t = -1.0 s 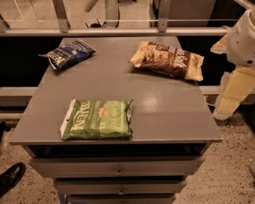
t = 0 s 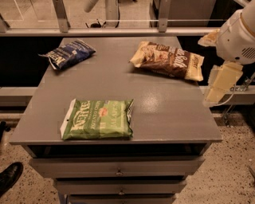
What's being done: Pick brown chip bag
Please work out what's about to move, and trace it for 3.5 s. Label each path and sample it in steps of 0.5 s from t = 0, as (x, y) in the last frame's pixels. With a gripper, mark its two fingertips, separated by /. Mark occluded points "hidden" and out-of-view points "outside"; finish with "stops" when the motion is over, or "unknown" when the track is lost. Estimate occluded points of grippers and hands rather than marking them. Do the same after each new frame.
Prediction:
brown chip bag: (167, 61) (167, 61) (167, 61) (167, 61) (168, 61) (167, 61) (166, 59) (160, 48)
robot gripper: (208, 105)/(199, 43) (195, 91)/(191, 34) (179, 81)/(181, 32) (169, 80)/(172, 37) (160, 78)/(164, 43) (153, 73)/(157, 48) (153, 62)/(155, 51) (149, 45)/(150, 38)

